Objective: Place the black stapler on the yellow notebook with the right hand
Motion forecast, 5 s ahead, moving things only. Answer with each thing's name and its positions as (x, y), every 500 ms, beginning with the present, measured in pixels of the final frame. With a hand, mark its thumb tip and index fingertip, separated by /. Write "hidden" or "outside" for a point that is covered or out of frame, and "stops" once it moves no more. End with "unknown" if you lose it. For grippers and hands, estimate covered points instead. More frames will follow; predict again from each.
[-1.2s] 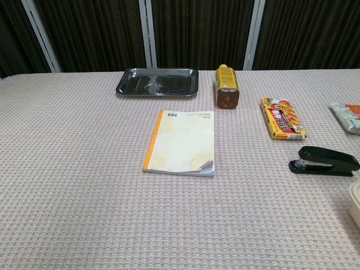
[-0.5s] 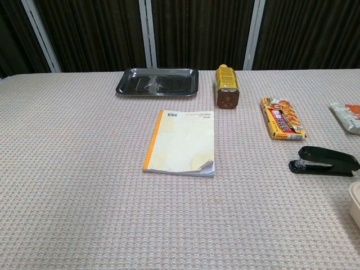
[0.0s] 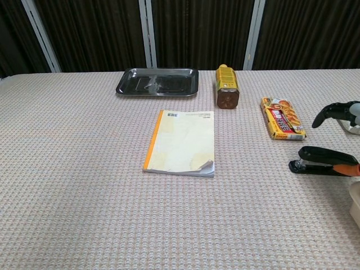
black stapler: (325, 161) (325, 161) (326, 162) (327, 161) (315, 151) (281, 132) (227, 130) (189, 141) (176, 147) (176, 150) (177, 150)
five-fingered robot hand: (334, 168)/(313, 127) (322, 166)/(304, 131) (322, 168)/(313, 143) (325, 168)/(325, 152) (314, 157)/(313, 141) (280, 139)/(279, 122) (224, 136)/(222, 120) (187, 146)/(184, 131) (174, 152)/(171, 136) (173, 152)/(162, 127) (204, 131)/(178, 86)

